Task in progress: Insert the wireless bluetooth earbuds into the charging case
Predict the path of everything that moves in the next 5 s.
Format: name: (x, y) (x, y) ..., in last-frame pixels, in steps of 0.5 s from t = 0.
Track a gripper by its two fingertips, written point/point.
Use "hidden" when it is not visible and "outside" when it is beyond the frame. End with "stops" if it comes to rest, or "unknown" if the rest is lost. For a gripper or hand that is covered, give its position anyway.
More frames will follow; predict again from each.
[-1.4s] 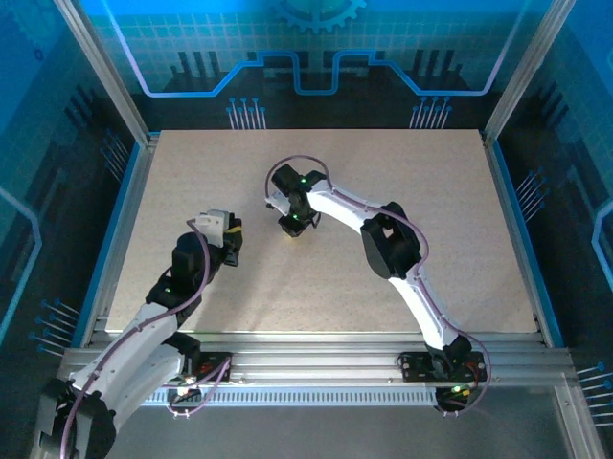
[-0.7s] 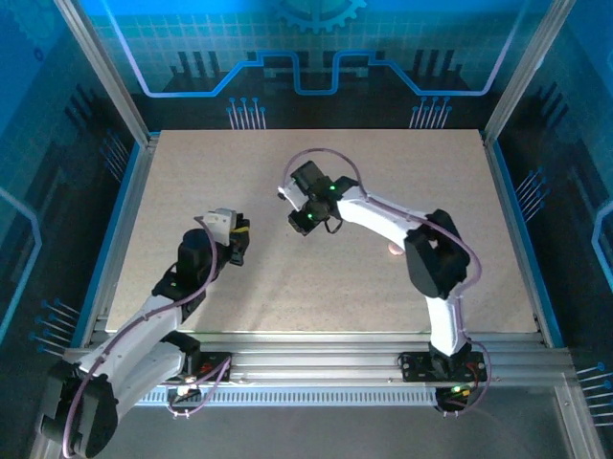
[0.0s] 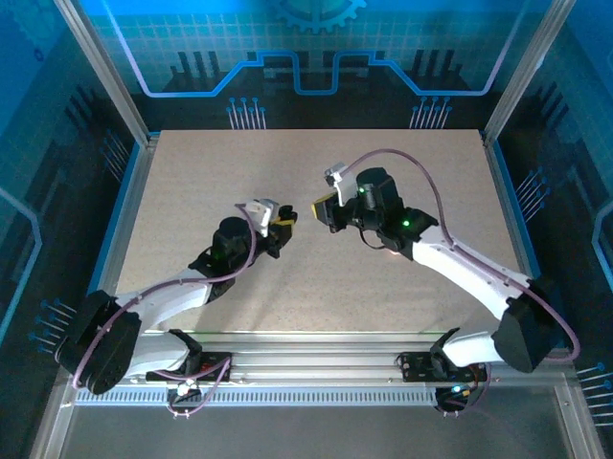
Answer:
black charging case: (286, 215) (292, 213) (299, 210) (305, 208) (304, 207) (304, 207) (307, 209) (307, 209) (307, 209) (308, 210) (311, 214)
robot's left gripper: (287, 220)/(291, 222) (301, 214)/(305, 217) (307, 213)/(310, 216) (308, 212)/(312, 216) (308, 212)/(311, 216) (308, 213)/(311, 216) stops
robot's right gripper: (315, 205)/(318, 204) (316, 204)/(318, 202) (312, 198)/(314, 196) (309, 195)/(311, 193) (311, 200)/(313, 198) (312, 199)/(314, 198) (316, 197)/(318, 195) (315, 200)/(317, 198) stops

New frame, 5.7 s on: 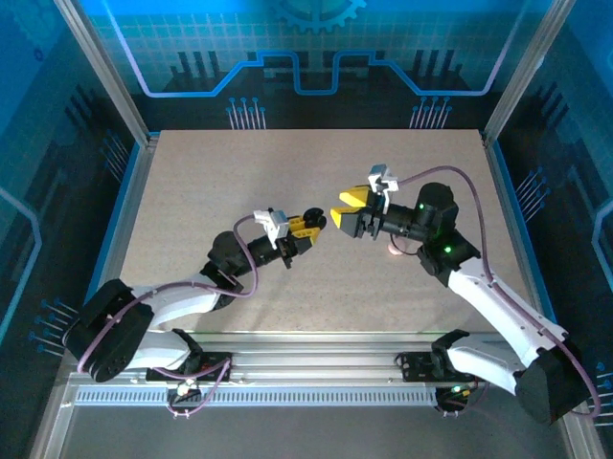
black charging case: (314, 219) (317, 227) (319, 234) (321, 236) (322, 237) (324, 240) (324, 239) (330, 240) (341, 242) (352, 244) (361, 252)
robot's left gripper: (315, 223)/(317, 228) (320, 238)/(322, 243) (321, 237)/(323, 243) (322, 237)/(323, 243) (322, 237)/(323, 242) (323, 240)/(324, 246) (323, 242)/(324, 247) (324, 240)/(325, 245) (299, 219)/(316, 241) (267, 221)/(293, 234) (251, 218)/(279, 226)
robot's right gripper: (333, 210)/(341, 196) (331, 223)/(336, 211) (324, 229)/(327, 218) (324, 232)/(326, 223) (339, 239)/(342, 224) (339, 245)/(340, 227) (333, 245)/(332, 231) (331, 241)/(331, 236) (343, 233)/(344, 229) (356, 243)/(359, 241) (363, 250)/(367, 249)

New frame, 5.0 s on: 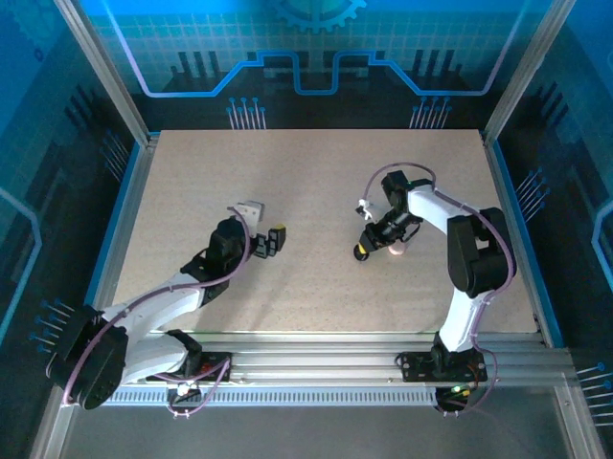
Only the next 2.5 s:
robot's left gripper: (252, 218)/(280, 226) (217, 212)/(249, 213) (186, 215)/(221, 210) (192, 215)/(225, 212) stops
robot's right gripper: (363, 250)/(367, 249) (367, 250)/(377, 248) (385, 227)/(412, 220) (403, 224)/(434, 220) (392, 219)/(423, 212) (393, 217)/(423, 211)

